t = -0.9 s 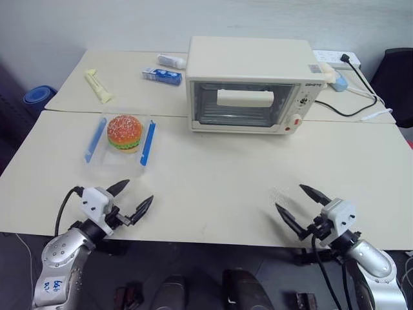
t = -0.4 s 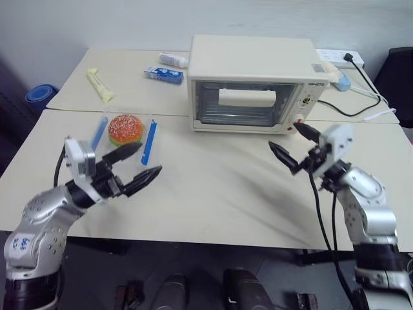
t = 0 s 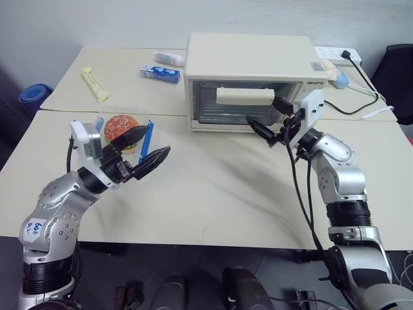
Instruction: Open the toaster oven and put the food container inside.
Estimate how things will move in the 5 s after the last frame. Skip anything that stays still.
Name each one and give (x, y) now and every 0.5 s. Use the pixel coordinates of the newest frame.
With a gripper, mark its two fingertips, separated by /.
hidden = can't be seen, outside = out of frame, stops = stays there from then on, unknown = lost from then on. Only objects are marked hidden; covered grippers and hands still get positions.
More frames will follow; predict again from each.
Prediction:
glass toaster oven door: (241, 104) (240, 120) (240, 123) (244, 136) (242, 149) (238, 153) (241, 153) (237, 153) (241, 154) (237, 153) (241, 153)
clear container with blue clips: (118, 142) (116, 142) (115, 143) (122, 141) (124, 141) (121, 142) (126, 140) (119, 142) (124, 141) (121, 157) (160, 145)
toy hamburger: (122, 133) (120, 133) (120, 133) (126, 132) (128, 132) (126, 133) (131, 131) (123, 133) (128, 132) (133, 143) (144, 136)
left gripper: (150, 126)/(170, 147) (153, 133)/(173, 152) (176, 106)/(180, 111) (196, 124)/(197, 126) (206, 150)/(207, 152) (155, 164)/(168, 173) (83, 175)/(107, 177) (116, 164)/(119, 169) (120, 154)/(122, 159) (90, 160)/(94, 163) (132, 133)/(133, 136)
right gripper: (246, 116)/(269, 97) (243, 149)/(265, 125) (243, 153)/(265, 130) (272, 179)/(295, 158) (296, 193)/(322, 173) (283, 187)/(305, 161) (259, 189)/(273, 156) (254, 189)/(265, 155) (254, 192)/(268, 158) (252, 189)/(268, 157) (260, 196)/(278, 166)

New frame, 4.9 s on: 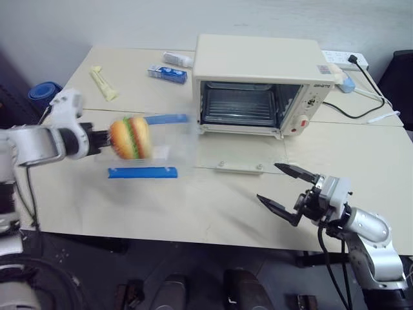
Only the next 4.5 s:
glass toaster oven door: (241, 154) (239, 152) (241, 154) (240, 153) (244, 154) (241, 153) (239, 152) (240, 153) (237, 153) (238, 105)
clear container with blue clips: (146, 146) (215, 140) (239, 141) (234, 143) (242, 143) (243, 119) (241, 106) (240, 104) (237, 103) (235, 103)
toy hamburger: (131, 138) (197, 129) (221, 130) (247, 140) (248, 140) (248, 116) (244, 97) (245, 95) (243, 96) (240, 95)
left gripper: (118, 135)/(119, 139) (188, 123)/(188, 127) (210, 126)/(210, 130) (201, 110)/(201, 114) (210, 155)/(211, 157) (213, 134)/(213, 136) (216, 121)/(216, 122) (183, 144)/(184, 163) (168, 157)/(170, 189) (157, 118)/(172, 138)
right gripper: (257, 194)/(274, 164) (274, 201)/(297, 174) (274, 201)/(300, 176) (274, 198)/(301, 173) (258, 179)/(263, 173) (258, 150)/(260, 148) (259, 124)/(260, 121) (275, 148)/(276, 146) (277, 172)/(277, 169) (290, 112)/(293, 108)

